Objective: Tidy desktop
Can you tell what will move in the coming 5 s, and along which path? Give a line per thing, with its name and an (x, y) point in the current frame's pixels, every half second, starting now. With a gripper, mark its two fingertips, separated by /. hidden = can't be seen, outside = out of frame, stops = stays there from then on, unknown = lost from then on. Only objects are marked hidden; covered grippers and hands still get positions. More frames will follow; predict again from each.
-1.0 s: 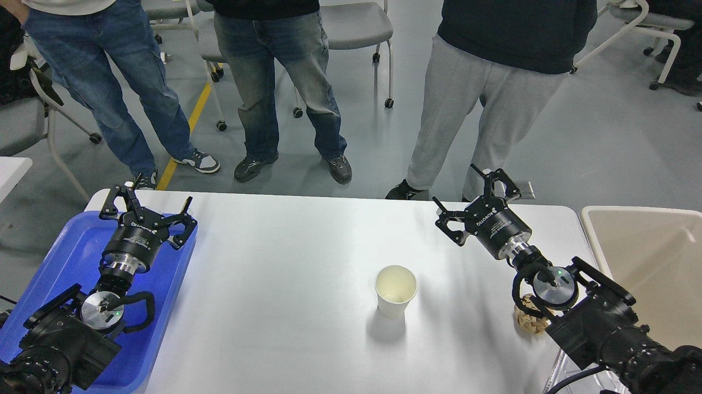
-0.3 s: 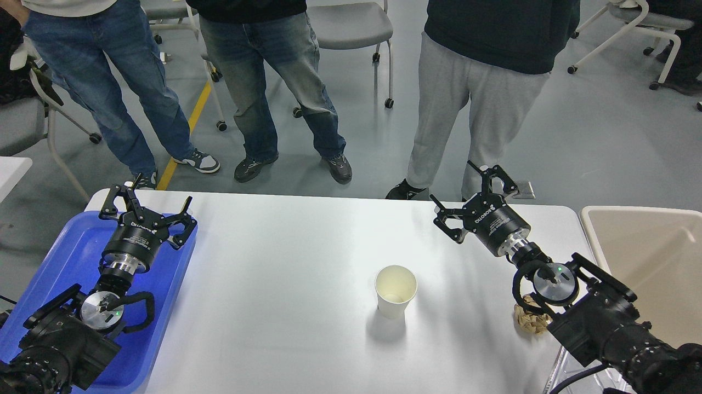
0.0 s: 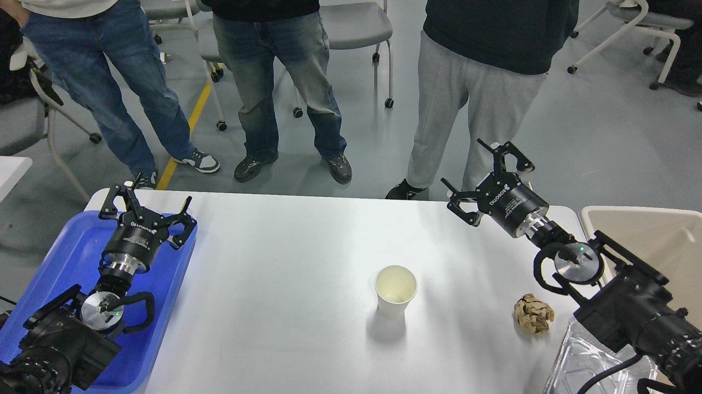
white paper cup: (395, 291) (395, 291) (395, 291) (395, 291) (395, 291) (395, 291) (395, 291) (395, 291) (397, 290) (405, 282) (420, 258)
robot's right gripper: (483, 140)/(449, 174) (486, 97)/(468, 146) (449, 92)/(466, 137) (404, 159)/(444, 182) (361, 229)/(406, 235) (363, 258)/(407, 259) (383, 271)/(425, 271) (388, 278)/(429, 279) (399, 280)/(414, 280) (411, 275)/(411, 275) (425, 248)/(425, 248)

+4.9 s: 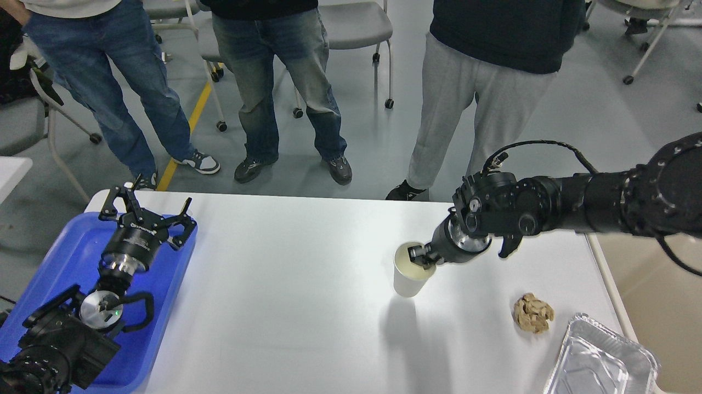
white paper cup: (412, 269) (445, 217) (488, 170) (579, 166) (649, 169) (686, 194) (698, 232) (698, 274) hidden hidden hidden
robot's right gripper: (420, 256)/(420, 256) (442, 211)/(442, 211) (488, 161)/(488, 161) (582, 154)/(582, 154) (656, 162)/(656, 162) outside outside outside outside outside/(699, 310) outside/(678, 233)

